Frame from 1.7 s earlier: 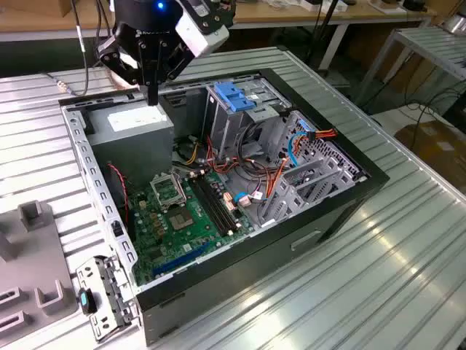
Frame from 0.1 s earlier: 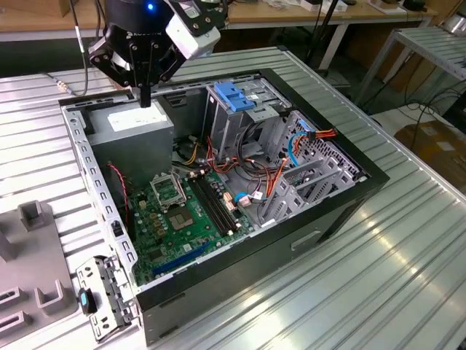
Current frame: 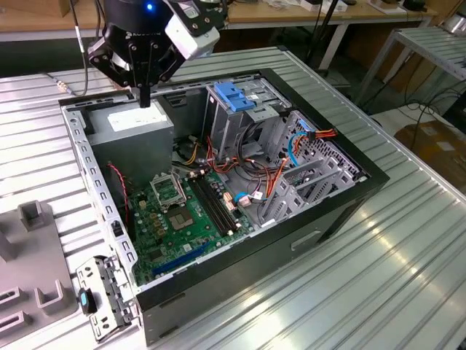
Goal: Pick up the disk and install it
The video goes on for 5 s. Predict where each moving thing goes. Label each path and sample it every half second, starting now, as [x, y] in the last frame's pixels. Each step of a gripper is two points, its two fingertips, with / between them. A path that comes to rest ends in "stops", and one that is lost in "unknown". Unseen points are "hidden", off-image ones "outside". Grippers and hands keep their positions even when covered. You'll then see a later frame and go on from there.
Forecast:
gripper: [147, 108]/[147, 108] [144, 108]/[144, 108] [143, 109]/[142, 109] [141, 109]/[141, 109] [139, 110]/[139, 110] [139, 110]/[138, 110] [137, 110]/[137, 110] [137, 111]/[136, 111] stops

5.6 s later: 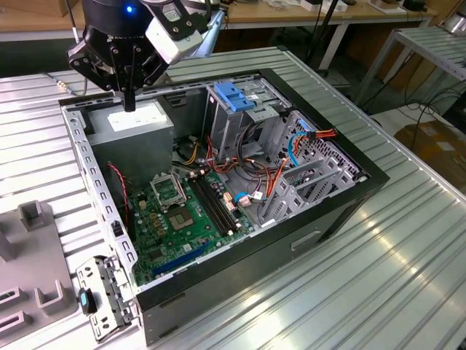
gripper: [133, 112]/[132, 112] [132, 112]/[132, 112] [131, 112]/[131, 112] [130, 113]/[129, 113] [129, 113]/[128, 113] [128, 113]/[127, 113] [127, 113]/[126, 113] [126, 114]/[125, 114] stops

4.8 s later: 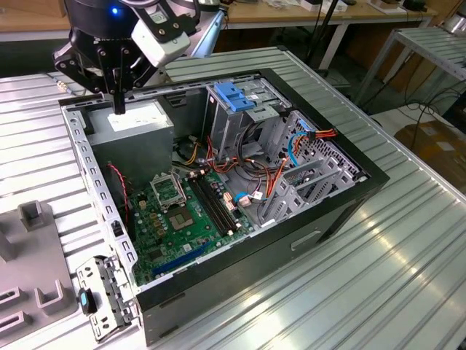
gripper: [123, 114]/[122, 115] [122, 115]/[121, 115] [121, 115]/[121, 115] [120, 115]/[120, 115] [119, 115]/[119, 115] [118, 116]/[118, 116] [117, 116]/[116, 116] [114, 117]/[114, 117] [113, 117]/[112, 117] stops

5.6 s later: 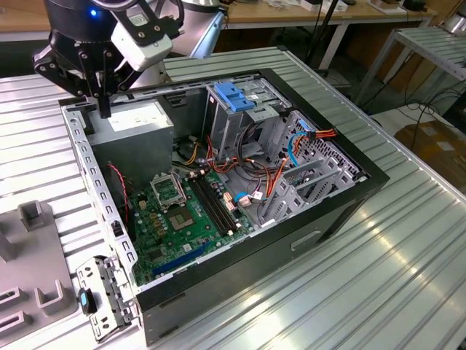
gripper: [109, 118]/[108, 118] [108, 119]/[107, 119] [106, 119]/[106, 119] [104, 120]/[104, 120] [104, 120]/[103, 120] [103, 120]/[103, 120] [102, 120]/[102, 120] [101, 121]/[100, 121] [98, 122]/[97, 122] [94, 122]/[94, 122] [92, 123]/[92, 123]

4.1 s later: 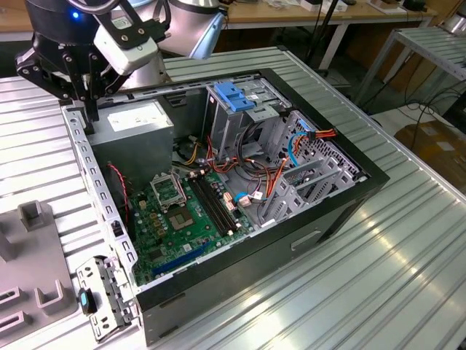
gripper: [97, 122]/[96, 122] [94, 123]/[93, 123] [92, 123]/[91, 123] [90, 124]/[90, 124] [88, 125]/[87, 125] [86, 125]/[86, 125] [84, 126]/[84, 126] [81, 127]/[81, 127] [78, 128]/[78, 128] [76, 128]/[75, 128] [73, 129]/[73, 129]

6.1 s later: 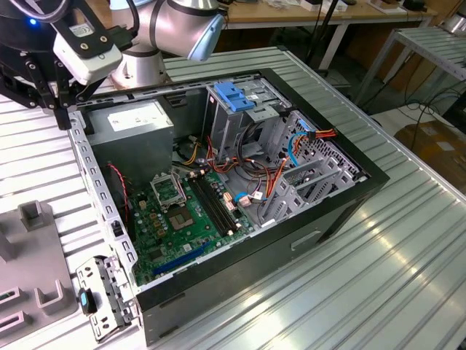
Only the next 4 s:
gripper: [69, 130]/[69, 131] [68, 131]/[67, 131] [66, 132]/[66, 132] [65, 132]/[65, 132] [64, 132]/[64, 132] [63, 132]/[63, 133] [62, 133]/[62, 133] [61, 133]/[61, 133] [58, 134]/[57, 134]

